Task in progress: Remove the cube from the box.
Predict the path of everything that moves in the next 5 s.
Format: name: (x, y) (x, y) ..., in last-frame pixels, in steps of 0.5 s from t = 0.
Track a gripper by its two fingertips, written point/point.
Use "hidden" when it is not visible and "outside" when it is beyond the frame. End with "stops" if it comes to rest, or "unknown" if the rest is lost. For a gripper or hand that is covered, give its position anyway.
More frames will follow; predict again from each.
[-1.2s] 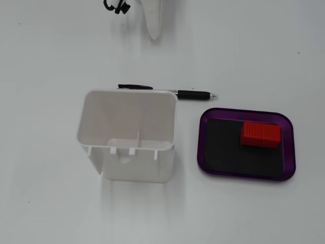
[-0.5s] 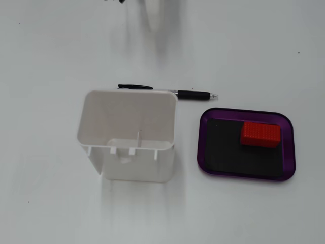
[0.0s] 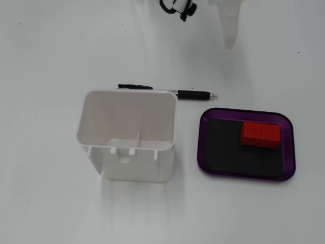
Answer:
red block: (261, 135) (261, 135) (261, 135) (261, 135) (261, 130) (261, 127) (264, 121) (278, 89) (265, 43) (226, 37) (213, 51)
white robot gripper: (229, 48)/(227, 66) (250, 116)/(248, 106) (260, 150)/(258, 121) (258, 151)/(259, 123) (257, 140)/(259, 123) (257, 135)/(258, 121) (260, 128)/(261, 114) (274, 95)/(271, 82) (265, 48)/(259, 36) (226, 42)/(221, 30) (213, 56)/(209, 44)

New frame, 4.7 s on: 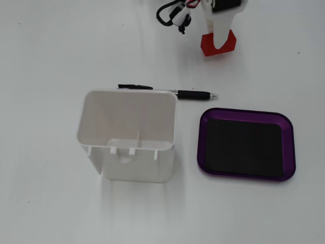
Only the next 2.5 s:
red block: (218, 43) (209, 56) (207, 60) stops
white robot gripper: (218, 49)/(214, 37) (209, 61)/(205, 49) (192, 28)/(191, 46) (155, 15)/(153, 49) (143, 19)/(141, 46) (148, 33)/(148, 40)

